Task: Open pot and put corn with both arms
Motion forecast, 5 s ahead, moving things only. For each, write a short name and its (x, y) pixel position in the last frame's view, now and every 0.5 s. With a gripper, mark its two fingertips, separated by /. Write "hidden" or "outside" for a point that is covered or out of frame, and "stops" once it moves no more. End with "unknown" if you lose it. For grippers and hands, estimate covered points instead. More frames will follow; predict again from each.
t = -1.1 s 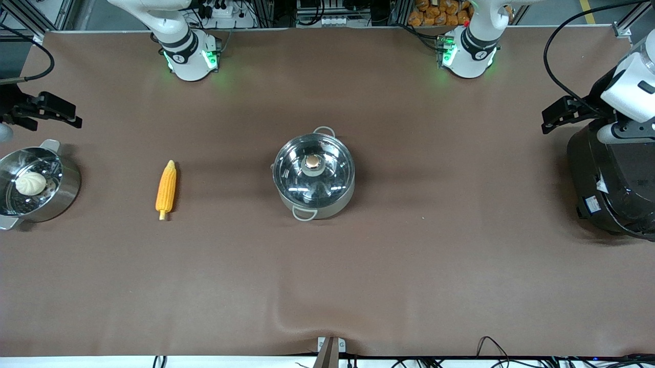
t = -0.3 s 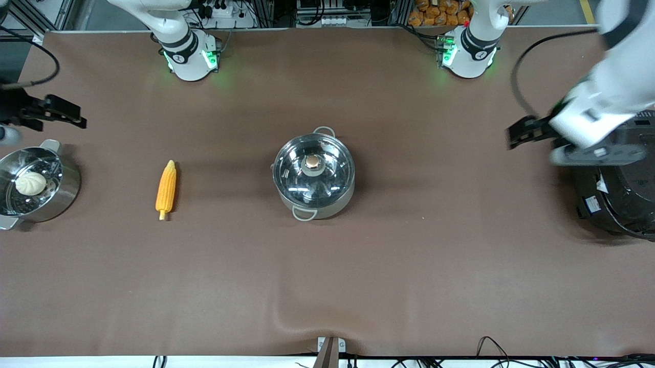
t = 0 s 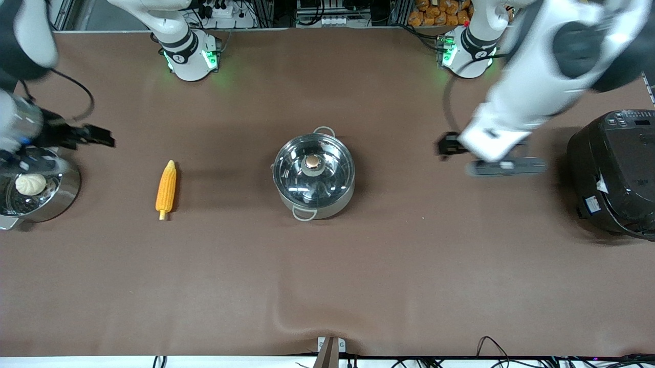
yellow corn cob: (166, 189) (166, 189) (166, 189) (166, 189) (166, 189) (166, 189) (164, 189) (166, 188) (179, 187) (214, 183) (267, 176)
glass pot lid with knob: (313, 169) (313, 169) (313, 169) (313, 169) (313, 169) (313, 169) (316, 169) (344, 167) (407, 177) (468, 194) (473, 203)
robot's left gripper: (442, 158)/(480, 156) (334, 158)/(368, 151) (302, 163)/(331, 155) (301, 167)/(329, 158) (304, 168)/(325, 161) (305, 168)/(321, 163) (305, 168)/(320, 164) (315, 162)/(331, 157) (408, 176)/(427, 170) (475, 202)/(492, 198) (472, 208)/(487, 205)
robot's right gripper: (78, 146)/(113, 144) (113, 172)/(143, 171) (133, 187)/(160, 185) (141, 193)/(167, 193) (144, 192)/(170, 193) (148, 192)/(173, 193) (157, 193)/(170, 194) (162, 193)/(172, 193) (168, 192)/(179, 193) (212, 190)/(224, 192) (262, 180)/(274, 183)

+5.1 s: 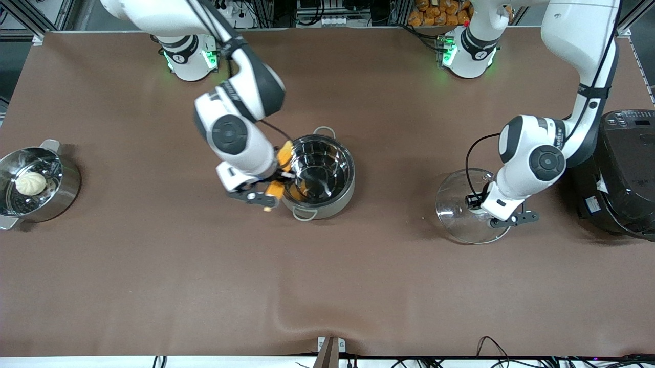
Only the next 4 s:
yellow corn cob: (278, 175) (296, 175) (311, 175) stops
robot's left gripper: (471, 207)/(486, 204) (472, 203)/(486, 200) (472, 205)/(493, 201) (495, 211)/(527, 203) (514, 187)/(553, 179) (516, 168)/(557, 161) (519, 153)/(561, 147) (533, 138)/(577, 136) (539, 135)/(583, 133)
robot's right gripper: (272, 179)/(284, 181) (298, 171)/(310, 172) (303, 172)/(315, 174) (304, 175)/(321, 177) (282, 179)/(311, 186) (219, 197)/(250, 204) (147, 194)/(180, 196) (69, 174)/(108, 171) (40, 148)/(84, 145)

